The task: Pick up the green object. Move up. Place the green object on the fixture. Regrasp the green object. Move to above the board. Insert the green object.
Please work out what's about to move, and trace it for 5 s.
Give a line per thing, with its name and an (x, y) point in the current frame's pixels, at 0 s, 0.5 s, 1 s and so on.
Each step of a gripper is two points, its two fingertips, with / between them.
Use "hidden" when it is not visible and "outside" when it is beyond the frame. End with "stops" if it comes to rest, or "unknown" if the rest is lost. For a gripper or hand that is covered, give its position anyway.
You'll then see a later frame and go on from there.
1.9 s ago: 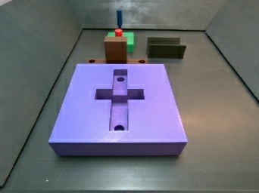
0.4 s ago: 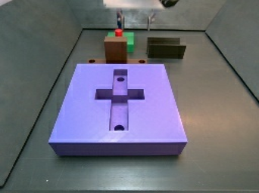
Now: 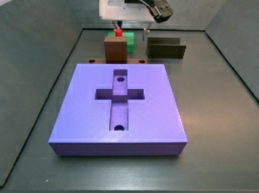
green U-shaped block: (121, 42) (121, 42) (121, 42) (121, 42) (121, 42) (122, 41) (122, 41) (123, 40) (122, 28) (123, 29) (136, 26)
gripper: (143, 39)/(120, 39) (145, 44)/(122, 42) (144, 47)/(121, 46) (143, 49)/(121, 47) (138, 49)/(124, 48) (135, 49)/(125, 49) (136, 49)/(126, 49) (136, 48)/(126, 48) (137, 36)/(126, 35) (138, 37)/(128, 36) (150, 38)/(139, 38)

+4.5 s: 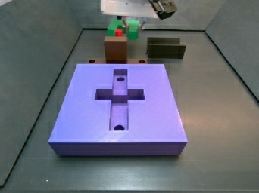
green U-shaped block: (123, 29) (136, 26) (148, 24) (158, 23) (164, 24) (165, 24) (167, 26) (169, 31) (171, 36) (167, 38) (165, 40)
gripper: (138, 37)/(128, 36) (150, 38)/(139, 38) (166, 31)/(154, 31) (176, 27)/(164, 28) (182, 29)/(169, 30) (183, 26)/(170, 25) (186, 29)/(174, 28) (190, 33)/(178, 33) (192, 33)/(179, 34) (187, 36)/(175, 37) (184, 38)/(172, 39)

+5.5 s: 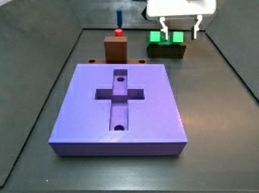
gripper: (193, 38)/(167, 40) (198, 31)/(171, 33) (201, 14)/(172, 15) (206, 13)/(176, 12) (205, 12)/(176, 12) (203, 11)/(173, 12) (197, 15)/(170, 16) (198, 20)/(171, 21) (194, 29)/(169, 30) (190, 38)/(166, 39) (189, 40)/(165, 41)

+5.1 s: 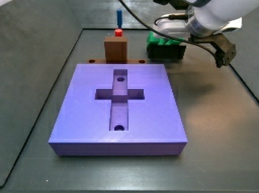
green U-shaped block: (165, 41) (165, 41) (166, 40) (167, 39) (167, 38) (168, 38) (176, 12) hidden hidden hidden hidden
gripper: (189, 40)/(165, 41) (188, 40)/(165, 41) (188, 40)/(165, 41) (182, 40)/(171, 40) (183, 41)/(172, 41) (183, 39)/(173, 40) (192, 12)/(180, 12) outside outside outside outside

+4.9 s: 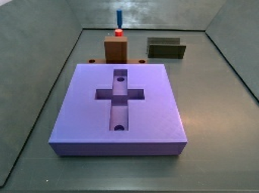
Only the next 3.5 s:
green U-shaped block: hidden (98, 0) (106, 21) (113, 42) (115, 59) (116, 70) (118, 74) (119, 77)
gripper: outside outside (149, 1)/(124, 2) (145, 40)/(123, 42) (146, 54)/(125, 55) (146, 66)/(126, 67) (145, 71)/(126, 71) (147, 75)/(128, 76)

